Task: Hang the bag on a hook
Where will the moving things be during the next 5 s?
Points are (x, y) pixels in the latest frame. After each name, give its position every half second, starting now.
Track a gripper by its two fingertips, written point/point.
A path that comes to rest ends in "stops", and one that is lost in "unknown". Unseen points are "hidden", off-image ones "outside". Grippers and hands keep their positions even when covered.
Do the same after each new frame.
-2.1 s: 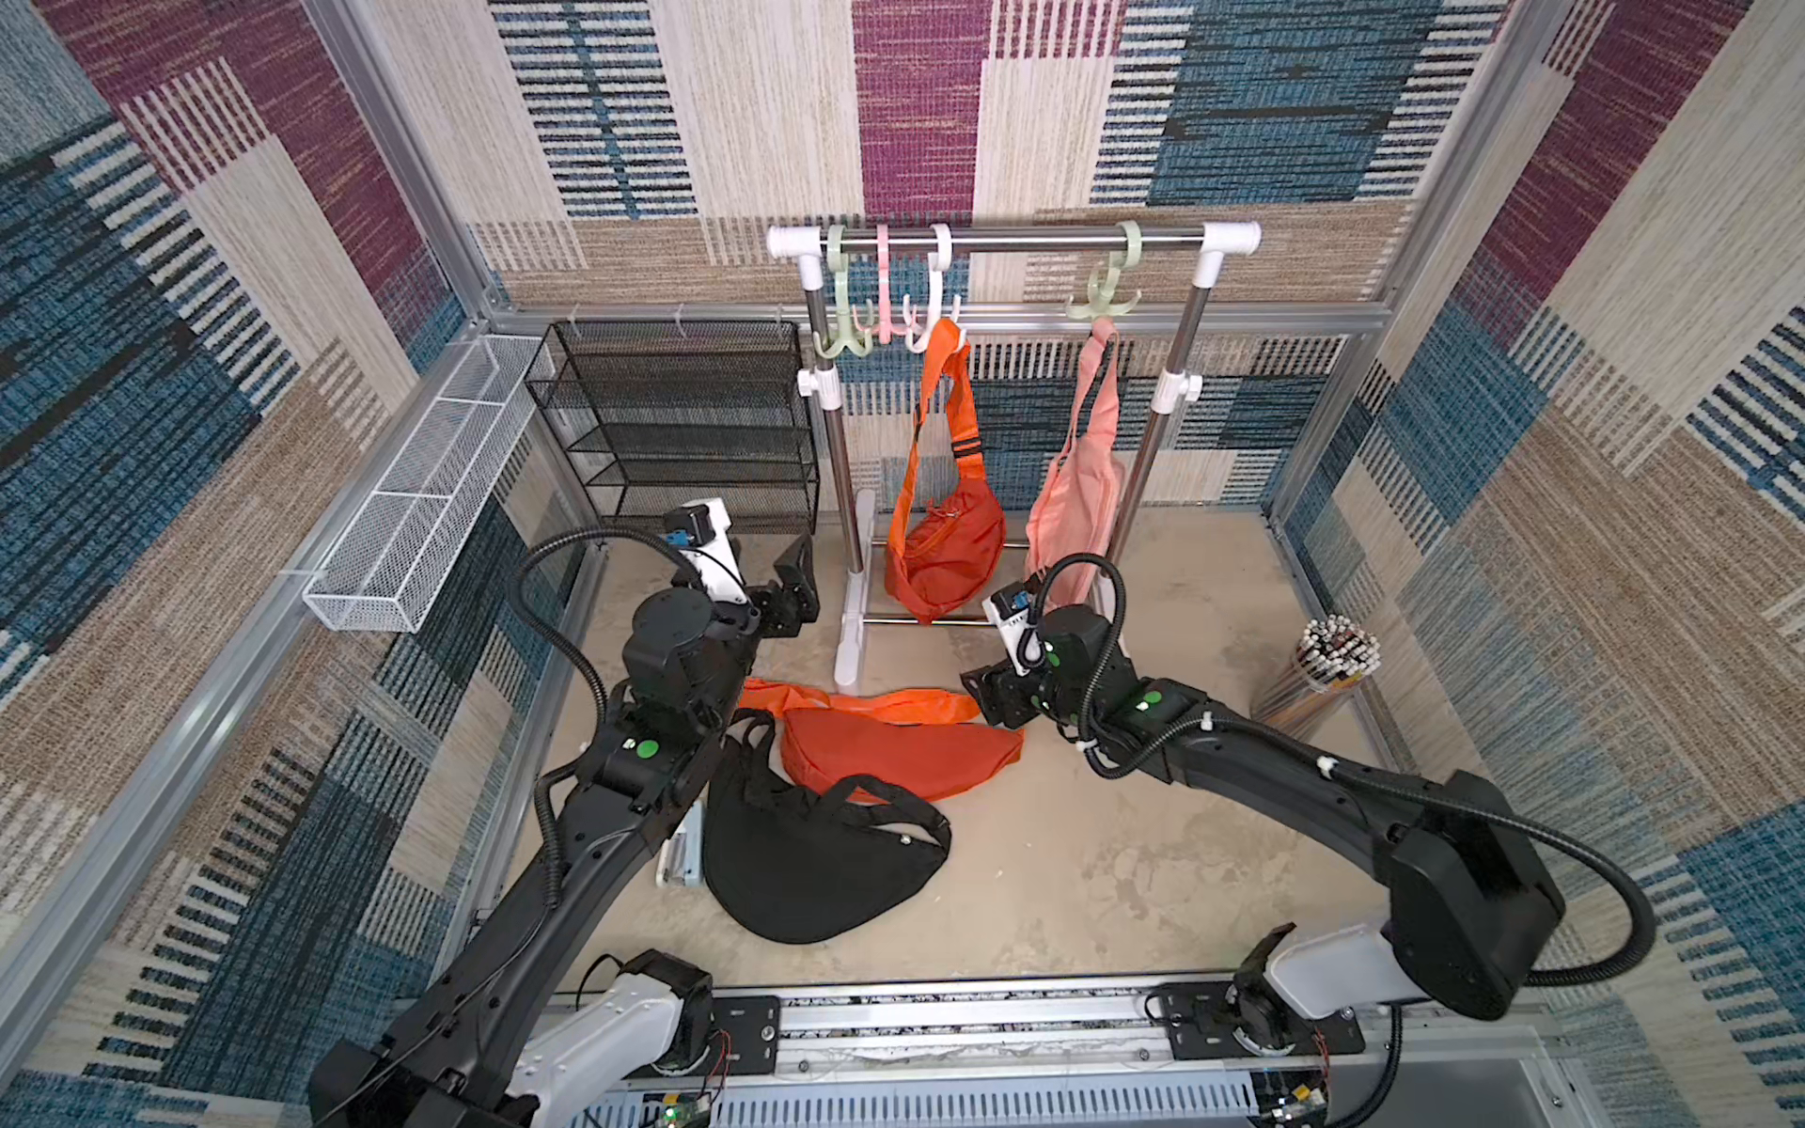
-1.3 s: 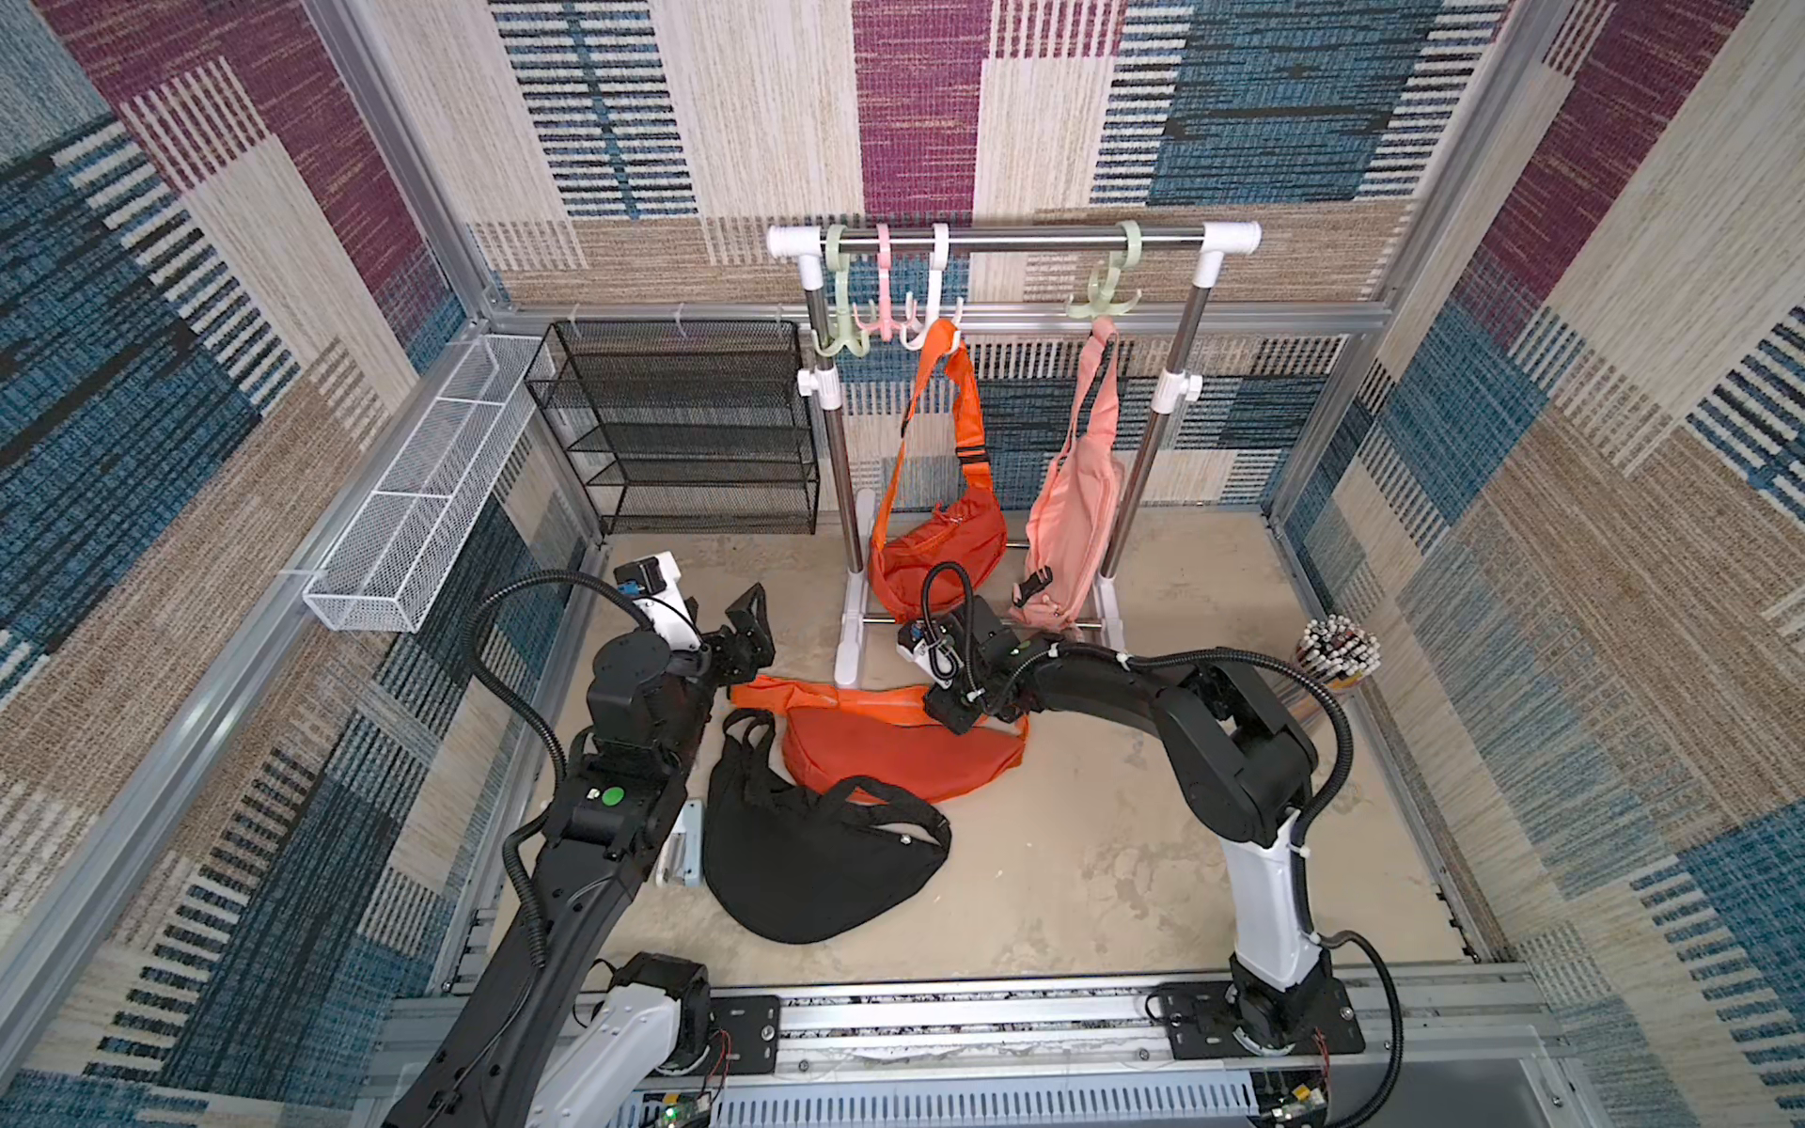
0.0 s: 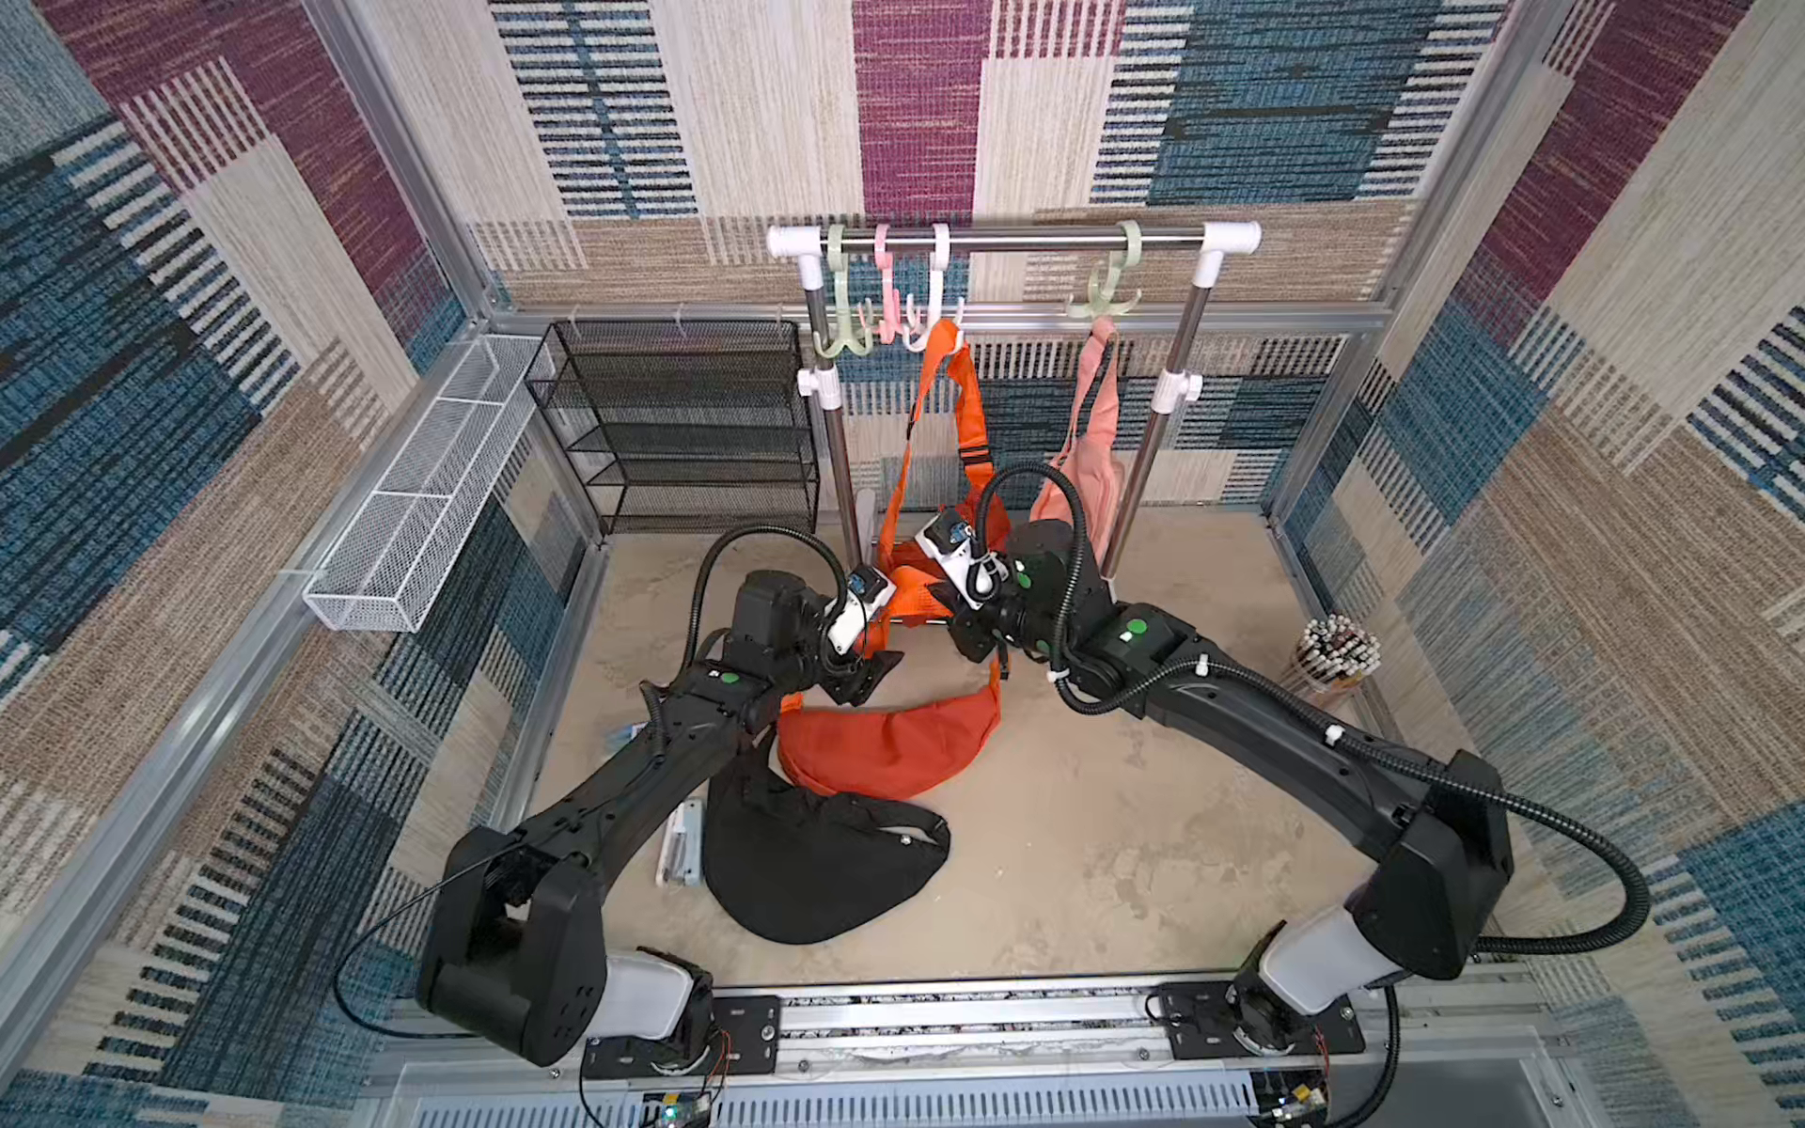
orange crescent bag: (891, 722) (873, 694) (852, 664) (839, 658) (789, 620) (780, 630) (788, 656) stops
orange bag with buckle strap: (945, 519) (945, 519) (945, 519) (945, 519) (945, 519) (945, 519) (945, 519) (946, 517) (961, 507) (980, 509) (988, 524)
white hook: (934, 290) (934, 290) (934, 290) (934, 290) (934, 290) (934, 290) (934, 290) (939, 289) (974, 285) (1016, 284) (1021, 287)
robot's left gripper: (861, 617)/(900, 656) (854, 554)/(858, 557) (844, 521)/(847, 523) (839, 497)/(841, 498) (767, 456)/(770, 457) (723, 461)/(727, 462) (736, 504)/(739, 505) (745, 509)/(749, 510) stops
robot's right gripper: (930, 590)/(930, 589) (926, 613)/(927, 611) (894, 650)/(937, 602) (848, 626)/(858, 617) (794, 559)/(820, 537) (907, 475)/(974, 434) (911, 302)/(981, 279) (927, 313)/(976, 301) (986, 293)/(1005, 290) (1000, 289)/(1061, 278) (889, 319)/(945, 300)

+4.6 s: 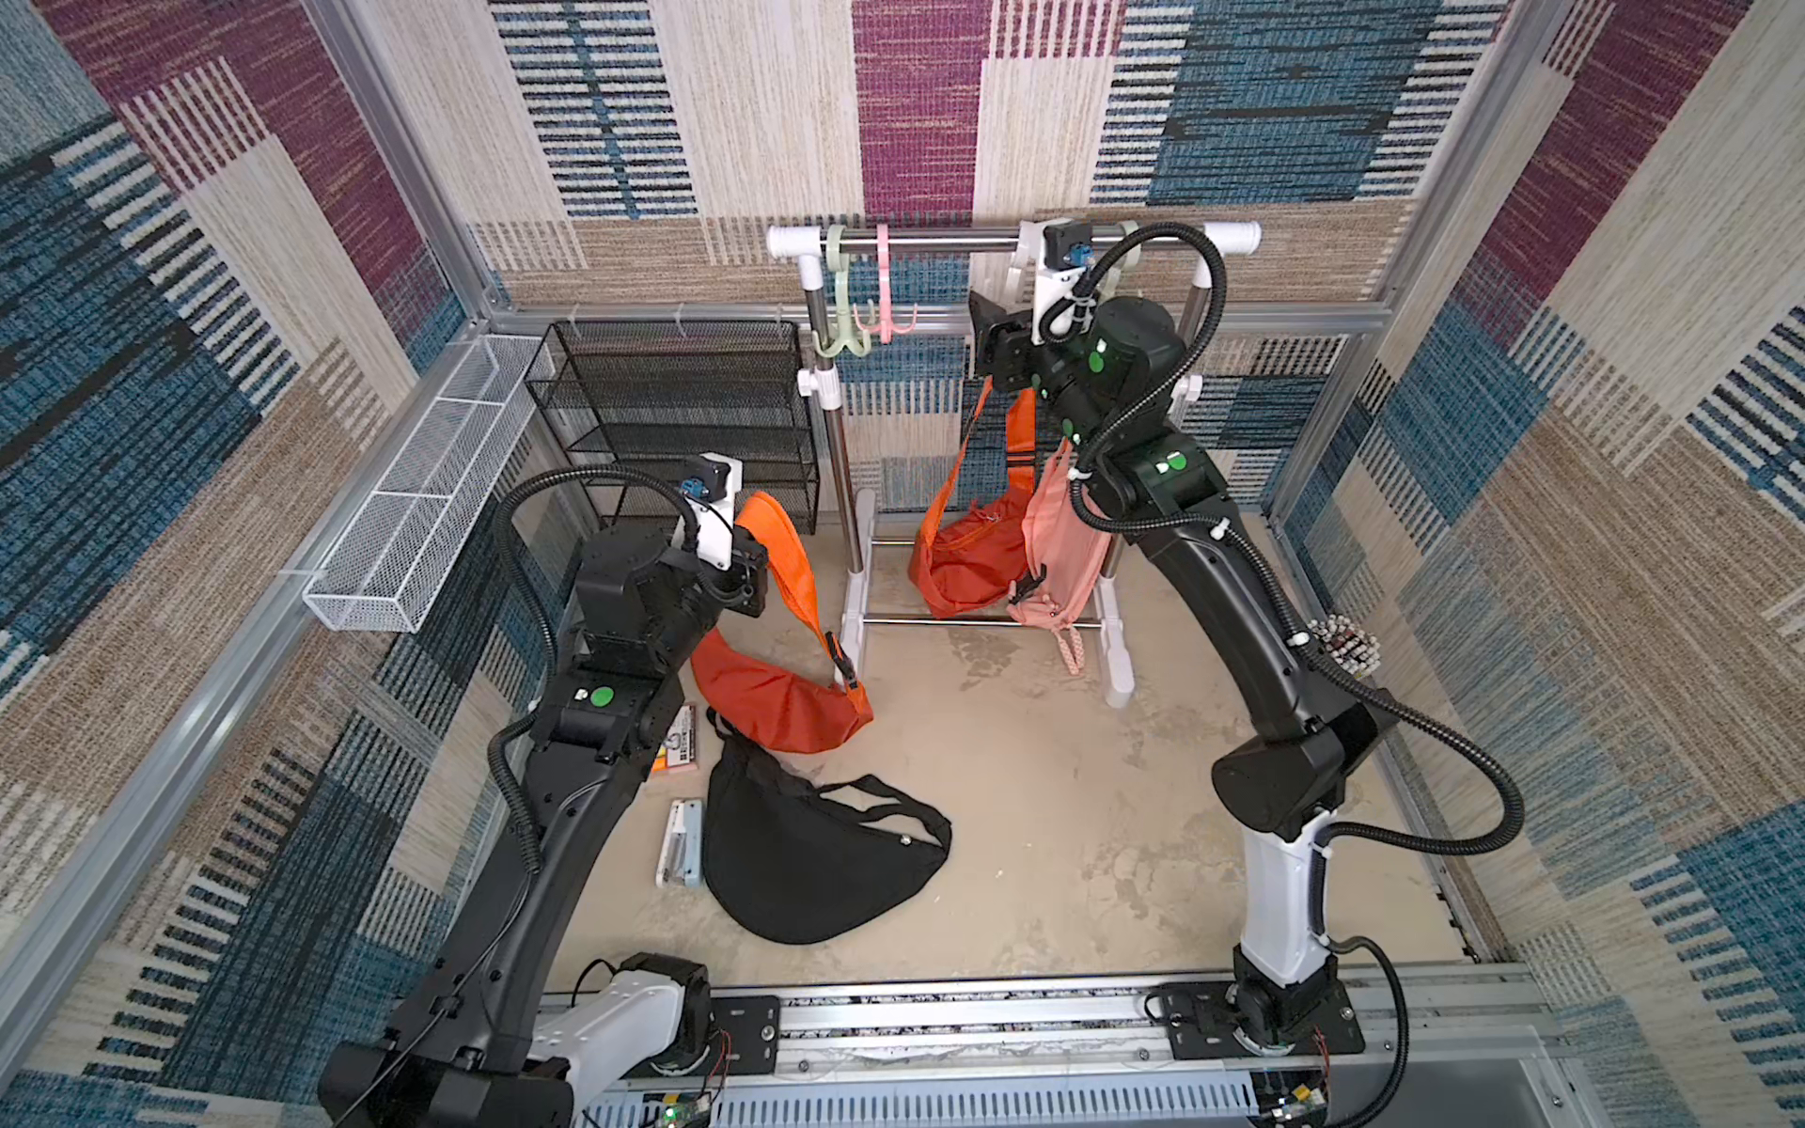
orange crescent bag: (781, 657) (781, 657) (781, 657) (781, 660) (783, 660) (784, 662) (830, 647) (860, 616) (879, 601) (895, 558) (907, 512)
pink hook: (886, 288) (886, 288) (886, 288) (891, 285) (896, 286) (919, 286) (935, 287) stops
robot's left gripper: (756, 513)/(759, 514) (757, 514)/(760, 515) (757, 515)/(759, 516) (760, 515)/(763, 516) (761, 516)/(764, 517) (763, 518)/(766, 519) (811, 493)/(813, 494) (856, 456)/(859, 458) (875, 435)/(878, 437) (886, 391)/(889, 393) (899, 314)/(902, 315)
robot's right gripper: (970, 297)/(1032, 281) (874, 336)/(929, 317) (872, 324)/(926, 308) (909, 310)/(933, 304) (911, 308)/(920, 305) (942, 298)/(945, 298) (959, 304)/(984, 299) (968, 386)/(1026, 361) (887, 549)/(928, 510) (910, 469)/(911, 468) (972, 344)/(974, 344)

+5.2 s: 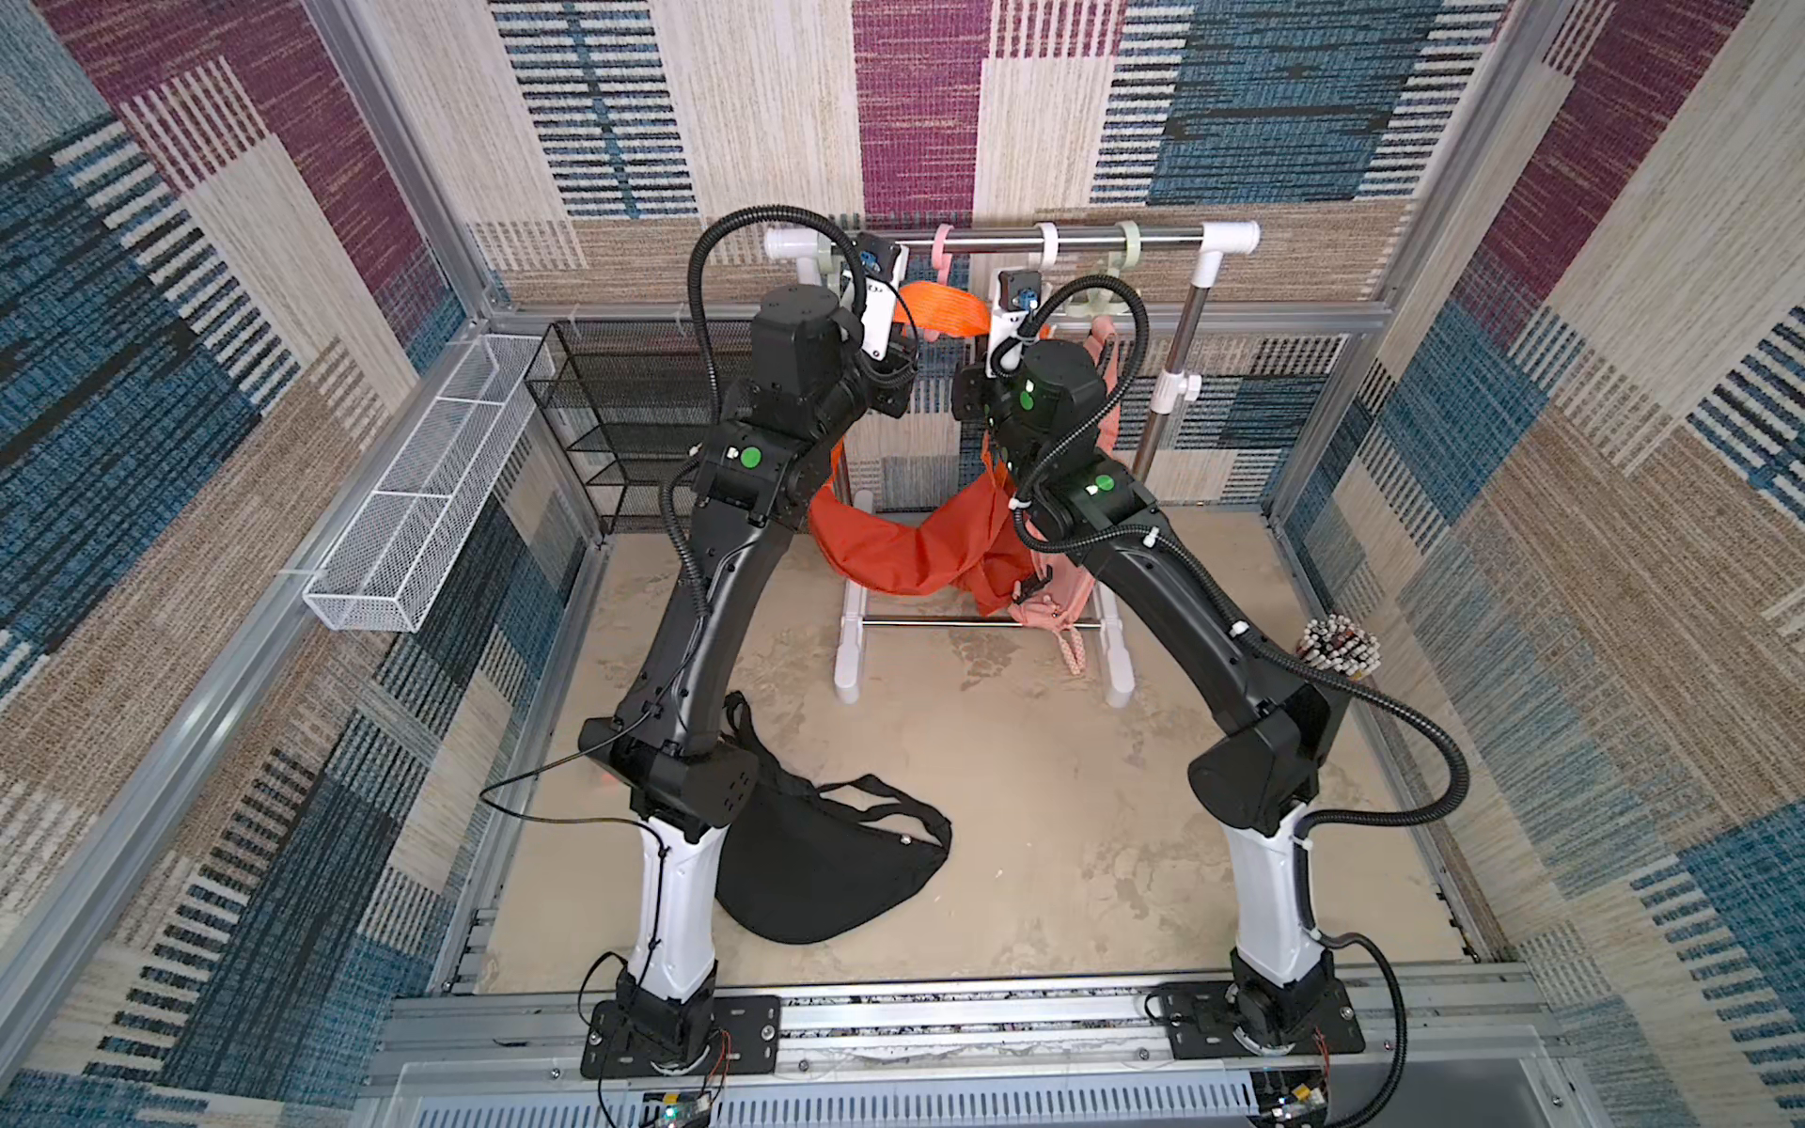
white hook: (1041, 288) (1043, 288) (1052, 288) stops
robot's left gripper: (900, 322)/(903, 323) (897, 321)/(900, 322) (892, 320)/(895, 321) (908, 312)/(911, 313) (914, 336)/(917, 337) (914, 346)/(917, 347) (891, 358)/(929, 369) (864, 370)/(942, 393) (767, 436)/(857, 456) (657, 562)/(745, 560) (645, 591)/(715, 583)
robot's right gripper: (978, 325)/(980, 325) (991, 312)/(993, 312) (999, 304)/(1001, 304) (1018, 281)/(1020, 281) (1015, 295)/(1017, 295) (998, 324)/(1000, 323) (953, 369)/(1006, 353) (955, 426)/(1029, 395) (896, 652)/(940, 602) (875, 820)/(902, 773) (857, 787)/(864, 776)

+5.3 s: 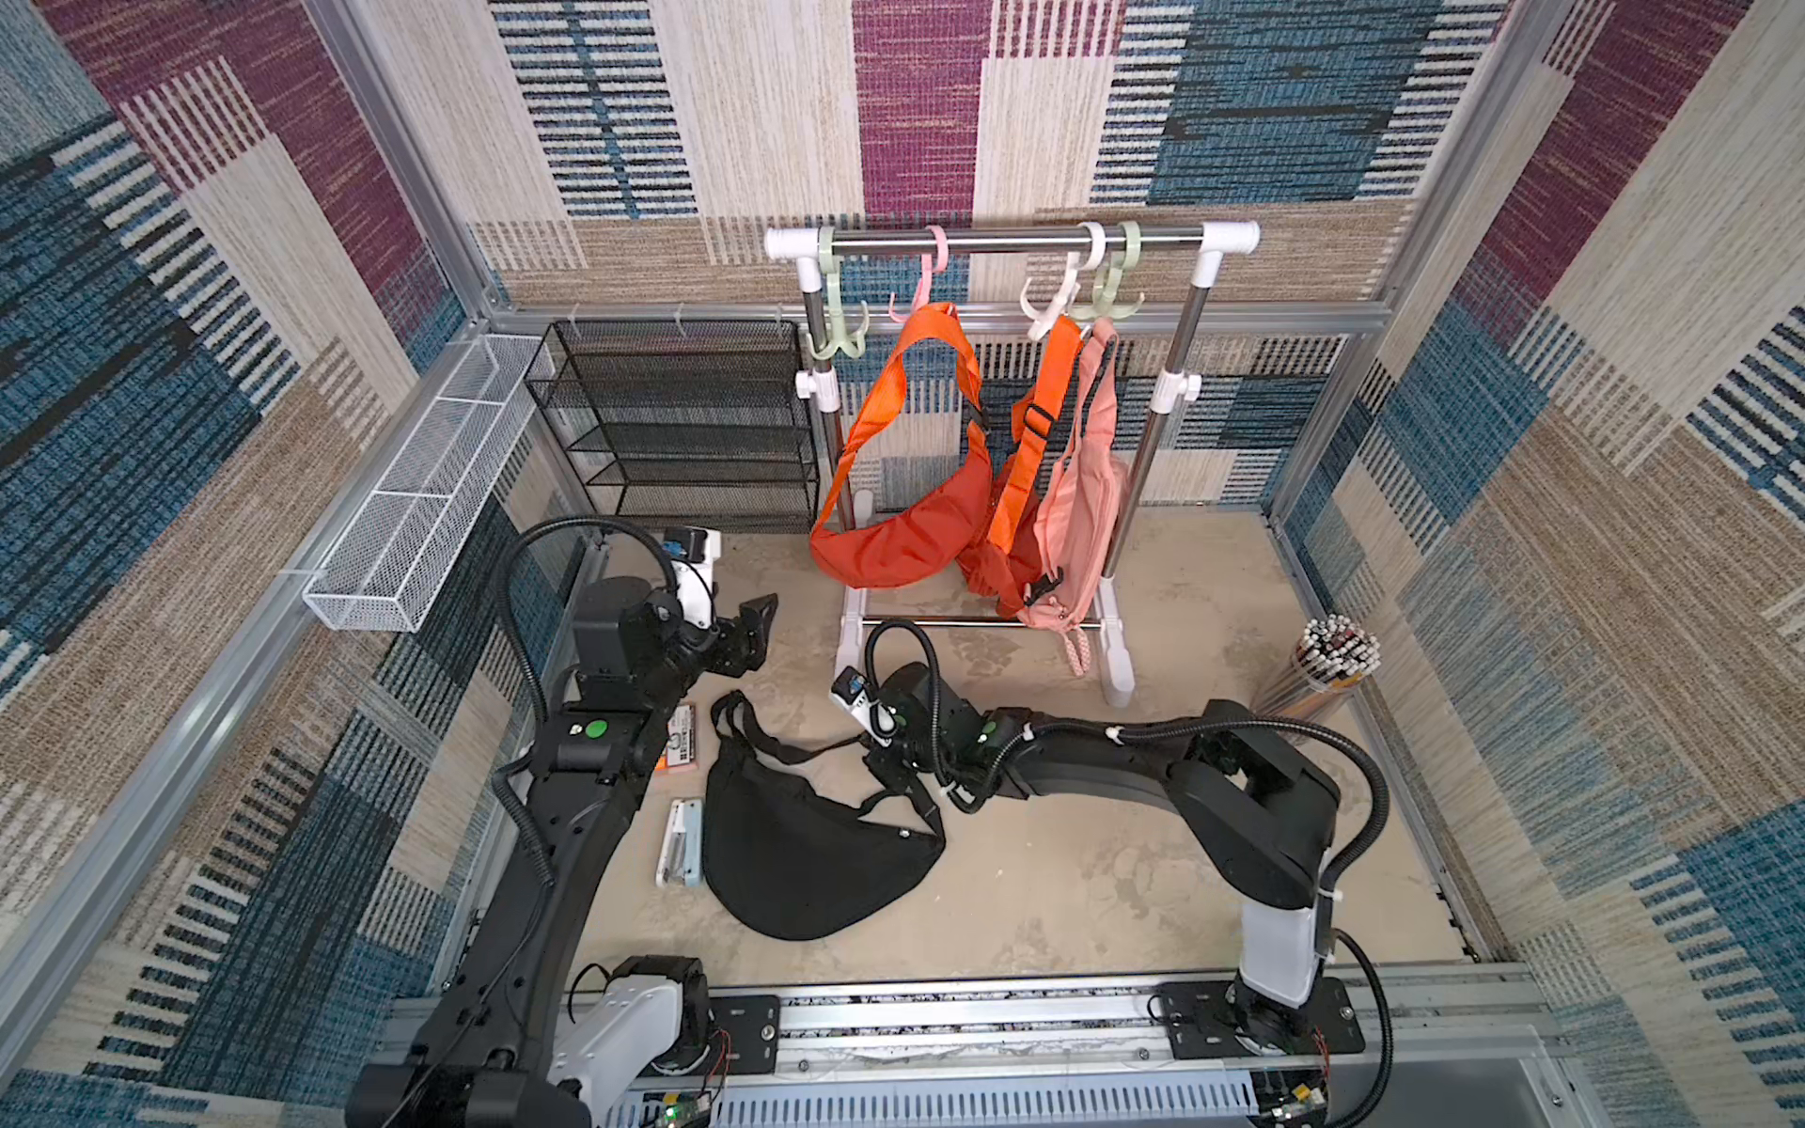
black crescent bag: (809, 843) (819, 813) (828, 818) (829, 818) (831, 814) (848, 805) (865, 798) (869, 712) (859, 585) (860, 539) (850, 530)
robot's left gripper: (719, 589)/(777, 601) (827, 667)/(861, 708) (828, 666)/(829, 667) (820, 661)/(821, 662) (803, 636)/(825, 653) (843, 663)/(866, 697) (883, 642)/(912, 691) (851, 543)/(853, 545) (793, 407)/(795, 409) (780, 324)/(783, 325) (773, 317)/(775, 318)
robot's right gripper: (863, 741)/(864, 739) (871, 661)/(872, 659) (883, 706)/(898, 685) (930, 781)/(967, 739) (931, 757)/(962, 733) (944, 695)/(946, 694) (940, 665)/(941, 664) (929, 620)/(931, 618) (872, 441)/(874, 440) (882, 336)/(884, 335) (875, 343)/(877, 342)

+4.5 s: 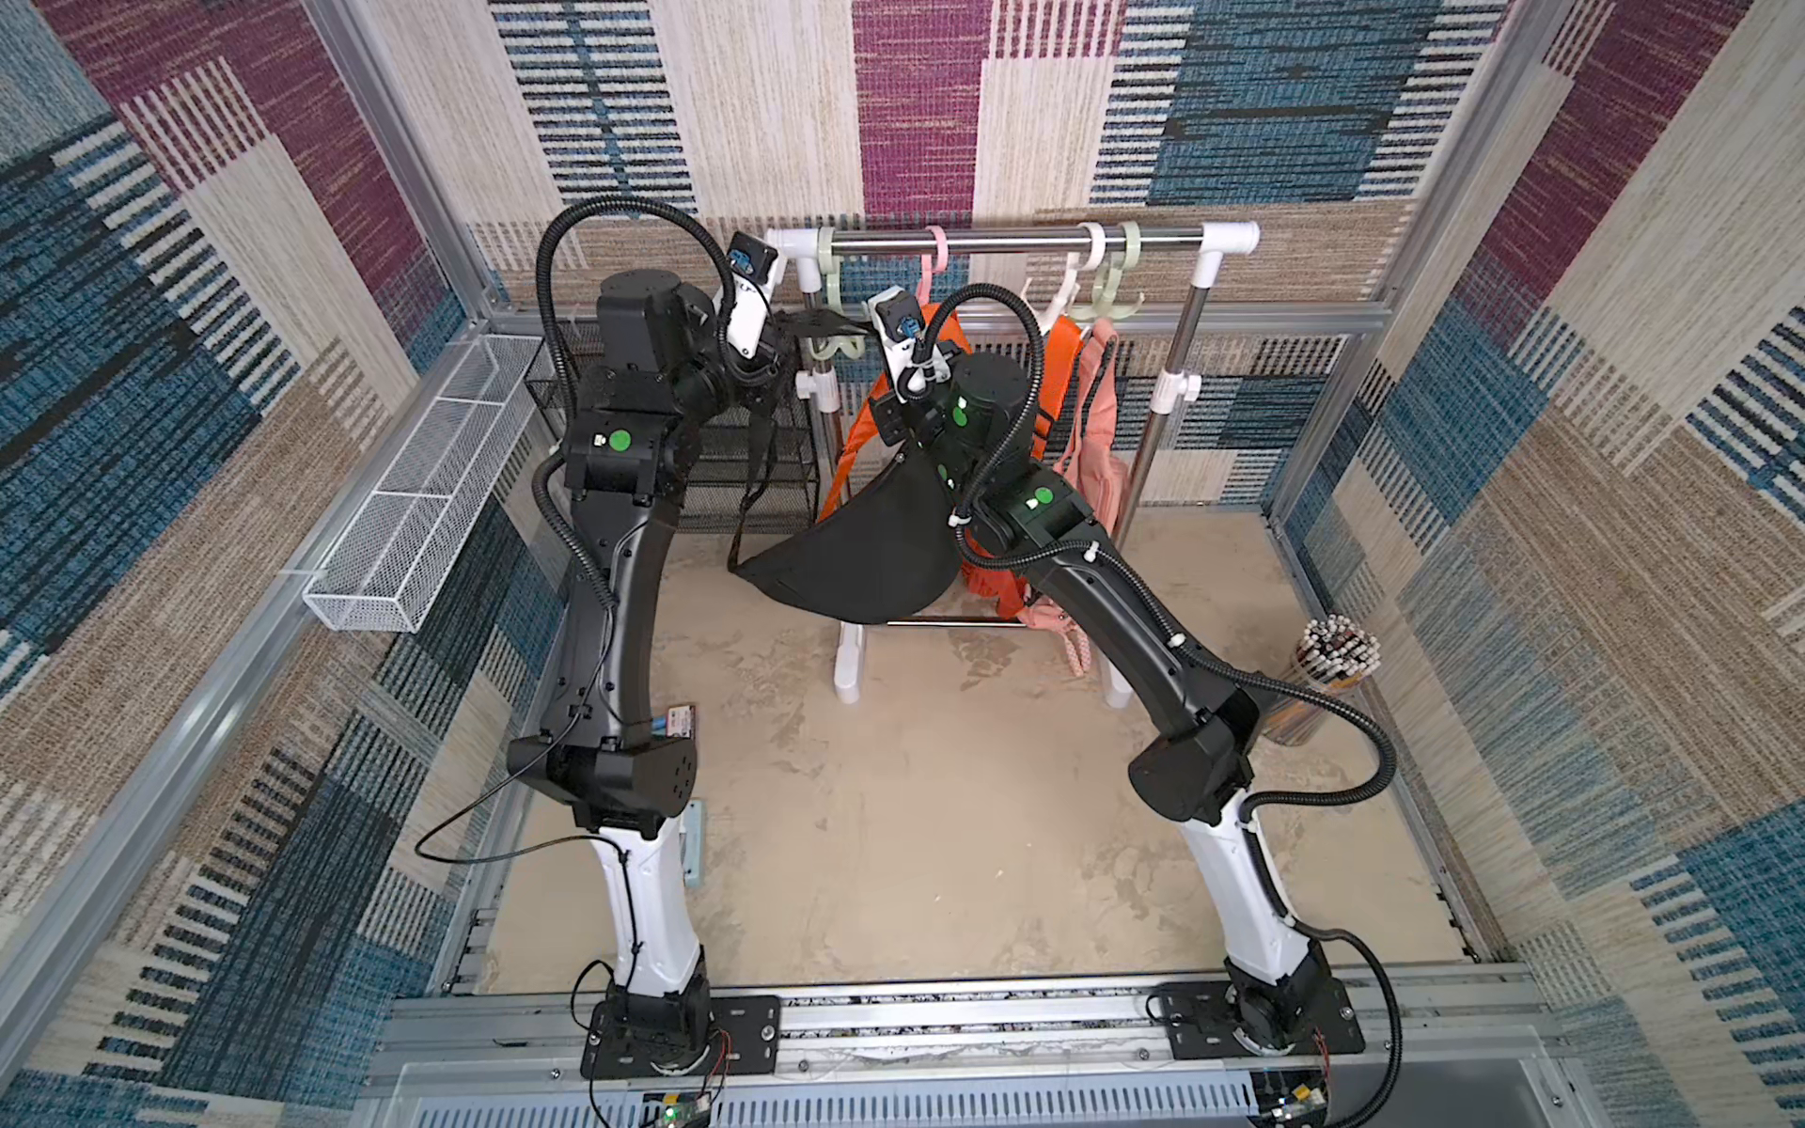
robot's left gripper: (780, 324)/(783, 325) (773, 317)/(775, 318) (781, 321)/(784, 322) (760, 371)/(802, 387) (717, 427)/(793, 453) (662, 703)/(740, 698) (668, 715)/(742, 707) (670, 682)/(741, 675) stops
robot's right gripper: (882, 336)/(884, 335) (875, 343)/(877, 342) (871, 354)/(873, 353) (842, 416)/(883, 389) (915, 497)/(987, 449) (1081, 627)/(1156, 611) (1161, 662)/(1236, 666) stops

